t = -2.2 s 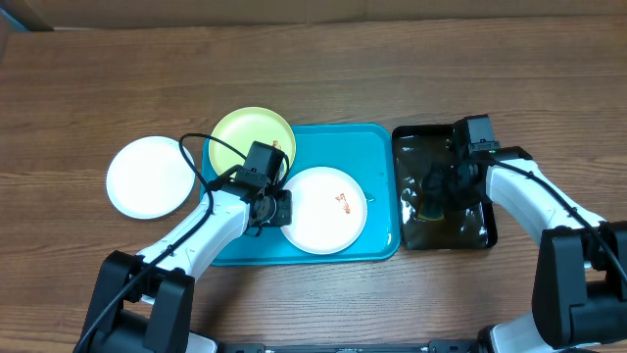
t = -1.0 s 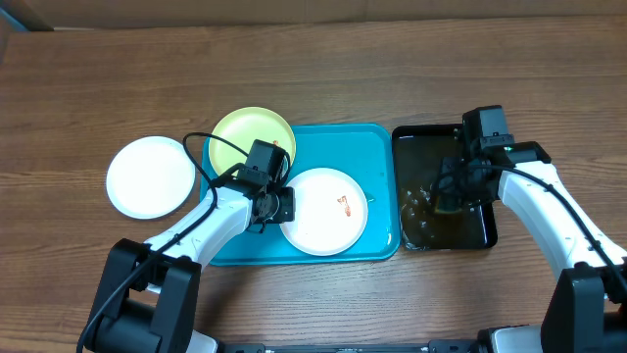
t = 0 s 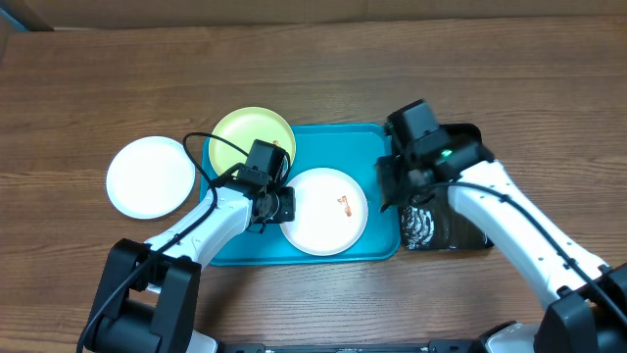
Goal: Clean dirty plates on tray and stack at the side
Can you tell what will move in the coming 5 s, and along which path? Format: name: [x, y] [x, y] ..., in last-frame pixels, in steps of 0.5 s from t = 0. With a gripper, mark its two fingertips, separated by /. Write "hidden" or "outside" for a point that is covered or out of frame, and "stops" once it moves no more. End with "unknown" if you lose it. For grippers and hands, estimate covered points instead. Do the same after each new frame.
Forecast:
pinkish-white plate: [324, 212] [324, 212] [324, 212] [324, 212] [324, 212] [324, 213] [324, 213] [325, 207] [326, 174] [365, 157] [411, 163]
green and yellow sponge: [389, 184] [369, 196] [353, 207] [351, 213] [333, 194] [371, 194] [408, 194] [438, 194] stops
robot's left gripper: [280, 209]/[281, 209] [280, 209]/[281, 209] [280, 209]/[281, 209] [280, 209]/[281, 209] [279, 209]/[282, 209] [276, 209]/[285, 209] [276, 209]/[286, 209] [278, 215]/[278, 215] [281, 169]/[281, 169] [314, 143]/[314, 143] [368, 149]/[368, 149]
robot's right gripper: [388, 178]/[388, 178] [361, 193]/[361, 193] [354, 195]/[354, 195] [338, 205]/[338, 205] [330, 190]/[330, 190] [431, 177]/[431, 177] [424, 189]/[452, 194] [490, 117]/[533, 142] [514, 119]/[555, 149] stops

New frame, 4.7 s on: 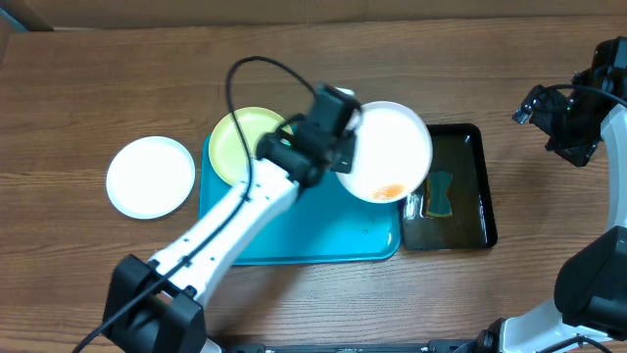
pinkish-white plate: [384, 152] [429, 170] [445, 159] [450, 144] [451, 130] [444, 150] [381, 139] [248, 126] [145, 156] [149, 172] [152, 176]
robot's left gripper: [340, 143]/[340, 143] [378, 155]/[379, 155] [418, 152]/[418, 152] [415, 136]/[415, 136] [425, 118]/[426, 118] [402, 137]/[402, 137] [359, 120]/[359, 120] [186, 140]/[186, 140] [107, 191]/[107, 191] [93, 211]/[113, 180] [176, 163]/[195, 148]

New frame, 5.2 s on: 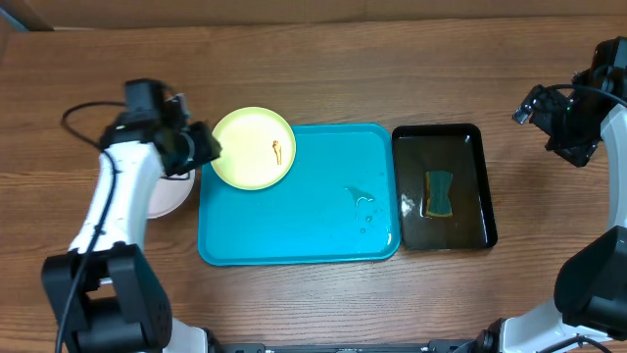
yellow-green plate: [252, 148] [253, 148] [256, 150] [280, 186] [282, 190] [282, 190] [282, 190] [282, 190] [283, 189] [286, 184] [289, 179]
robot's left gripper: [202, 154]/[220, 146] [204, 164]/[222, 158] [218, 172]/[220, 171] [235, 205]/[247, 202] [234, 208]/[248, 204] [231, 196]/[247, 193] [218, 177]/[247, 174] [223, 181]/[249, 178] [233, 187]/[250, 185] [241, 186]/[249, 185] [248, 183]/[248, 183]
robot's right gripper: [514, 119]/[555, 149] [514, 119]/[555, 149] [514, 119]/[555, 149] [514, 119]/[555, 149] [514, 119]/[555, 149] [514, 119]/[555, 149] [514, 119]/[555, 149] [514, 119]/[555, 149] [514, 119]/[555, 149] [515, 118]/[555, 148] [487, 113]/[507, 135]

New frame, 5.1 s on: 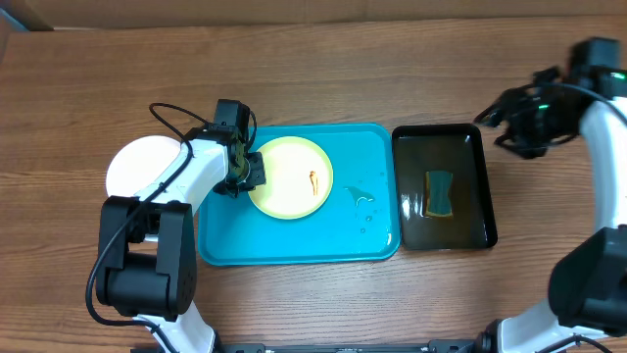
yellow-green plate: [290, 177] [290, 177] [290, 177] [290, 177] [290, 177] [290, 177] [293, 178] [301, 180] stops
green and yellow sponge: [438, 194] [438, 195] [438, 197] [441, 203] [442, 206] [443, 199] [449, 190] [455, 190] [436, 173] [380, 169] [324, 179]
robot's left gripper: [248, 183]/[248, 183] [248, 184]/[249, 183] [247, 184]/[249, 184] [247, 184]/[249, 183] [247, 184]/[250, 184] [245, 185]/[251, 184] [250, 178]/[250, 178] [256, 180]/[257, 180] [264, 187]/[264, 187] stops
robot's right gripper: [472, 125]/[492, 143] [437, 180]/[456, 183] [435, 195]/[436, 195] [437, 218]/[443, 219] [420, 187]/[455, 194] [439, 203]/[440, 203] [447, 186]/[448, 186] [453, 188]/[454, 188] [449, 177]/[450, 177] [353, 155]/[353, 155] [337, 170]/[337, 169]

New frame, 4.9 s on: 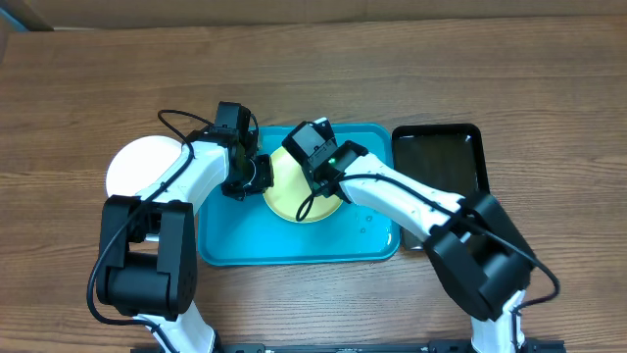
green and yellow sponge: [324, 178] [325, 183] [323, 184] [322, 184] [324, 176] [328, 169] [325, 178] [316, 183] [299, 175] [358, 153] [373, 145]
robot's right gripper: [335, 168]/[335, 168] [331, 176]/[332, 176] [308, 188]/[325, 183] [308, 171]/[325, 166] [326, 186]/[327, 186] [331, 161]/[331, 161] [332, 171]/[333, 171] [318, 189]/[321, 188] [297, 194]/[299, 193] [368, 145]/[369, 145] [375, 148]/[375, 148]

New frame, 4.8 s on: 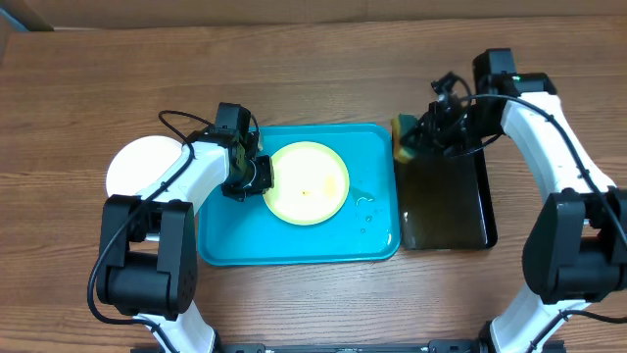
green and yellow sponge: [405, 138] [325, 156] [296, 173] [296, 178] [296, 184] [330, 149] [389, 138] [315, 146] [315, 162] [349, 147] [412, 151]
robot's right gripper: [401, 144]/[402, 144] [325, 163]/[325, 163] [296, 179]/[296, 179] [295, 185]/[295, 185] [296, 192]/[296, 192] [331, 155]/[331, 155] [404, 141]/[404, 141] [313, 152]/[313, 152] [316, 158]/[316, 158] [335, 169]/[335, 169] [438, 137]/[438, 137]

